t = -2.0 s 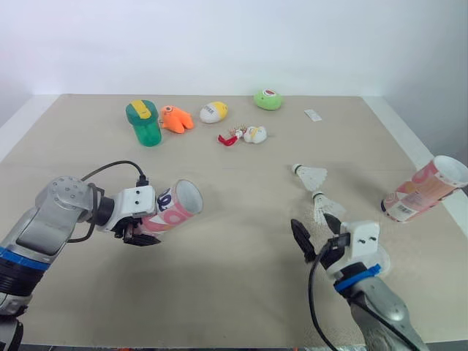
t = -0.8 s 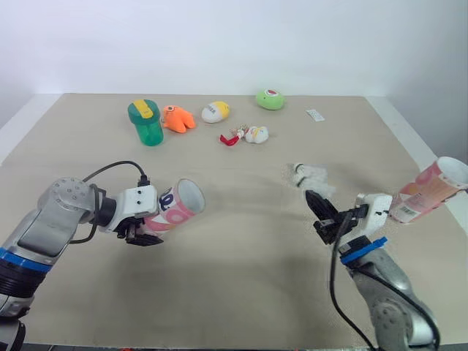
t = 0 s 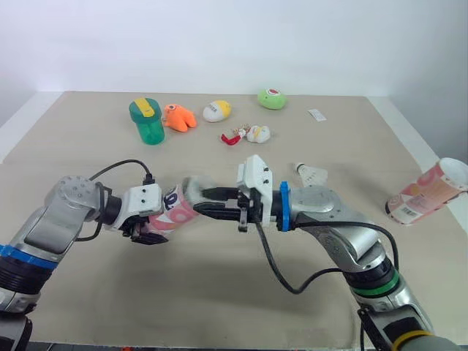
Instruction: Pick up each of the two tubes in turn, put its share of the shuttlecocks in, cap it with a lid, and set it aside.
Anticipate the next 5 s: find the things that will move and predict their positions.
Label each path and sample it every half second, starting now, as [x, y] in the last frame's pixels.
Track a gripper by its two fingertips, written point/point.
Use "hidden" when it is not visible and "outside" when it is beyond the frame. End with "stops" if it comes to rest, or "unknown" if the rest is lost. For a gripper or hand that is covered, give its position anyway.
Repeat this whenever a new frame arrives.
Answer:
pink patterned tube: [176, 208] [178, 208] [177, 208] [175, 208] [177, 208] [178, 207] [178, 207] [179, 207] [190, 203] [218, 194] [227, 195]
white feather shuttlecock: [311, 176] [311, 176] [311, 175] [311, 175] [253, 180] [202, 188] [192, 193] hidden hidden [230, 181] [227, 186]
left gripper: [169, 240]/[167, 209] [170, 240]/[167, 209] [168, 241]/[166, 209] [167, 241]/[165, 210] [169, 241]/[167, 209] [171, 240]/[168, 209] [172, 240]/[169, 209] [173, 240]/[170, 209] [190, 236]/[184, 207] [230, 224]/[216, 201] [244, 222]/[228, 201]
right gripper: [193, 208]/[202, 192] [254, 194]/[280, 175] [279, 186]/[298, 174] [304, 178]/[317, 173] [248, 188]/[255, 184] [200, 200]/[205, 183] [188, 203]/[191, 180] [182, 196]/[182, 191] [218, 201]/[221, 192] [303, 221]/[313, 201] [351, 241]/[367, 217]

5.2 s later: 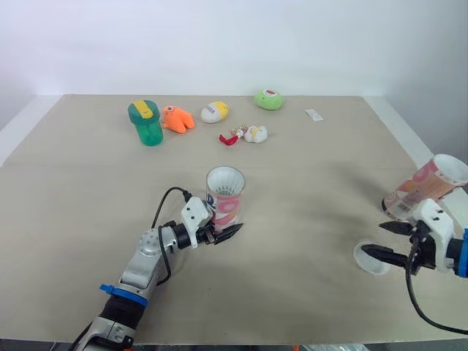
round white lid: [372, 258] [370, 257] [318, 194] [227, 172] [227, 175] stops
right gripper: [361, 248]/[378, 225] [363, 247]/[367, 241] [314, 183]/[317, 178] [218, 159]/[221, 152] [218, 163]/[220, 156] stops

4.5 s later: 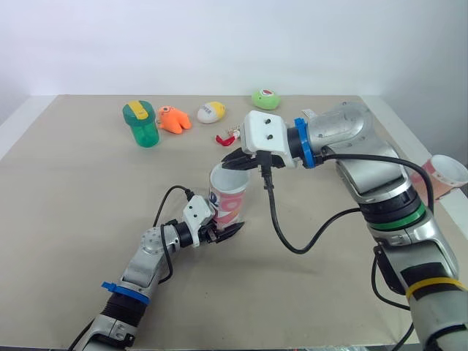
right gripper: [222, 167]/[222, 161] [219, 166]/[219, 160] [217, 165]/[217, 159] [216, 167]/[216, 162] [215, 169]/[216, 164] [210, 170]/[211, 164] [209, 171]/[210, 155] [209, 174]/[213, 132] [218, 172]/[220, 154] [225, 182]/[225, 178] [226, 190]/[225, 186]

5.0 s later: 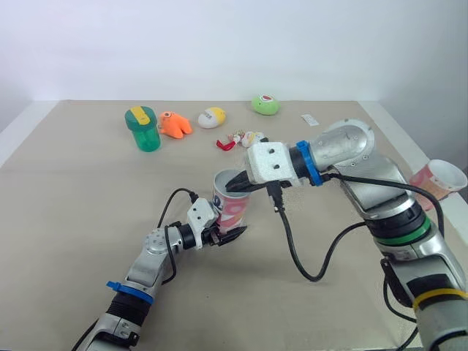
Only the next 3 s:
pink patterned tube: [230, 201] [230, 204] [221, 204] [217, 200] [242, 188] [323, 166] [348, 172]
round white lid: [233, 183] [232, 187] [222, 186] [216, 180] [243, 167] [337, 140] [366, 147]
left gripper: [247, 227]/[233, 205] [248, 232]/[231, 209] [217, 245]/[205, 217] [216, 252]/[205, 221] [222, 240]/[210, 210] [239, 213]/[224, 185] [251, 212]/[234, 187]
right gripper: [226, 190]/[225, 186] [264, 199]/[266, 170] [236, 227]/[245, 197] [216, 232]/[228, 205] [236, 217]/[250, 199] [296, 189]/[322, 183] [318, 195]/[345, 190]

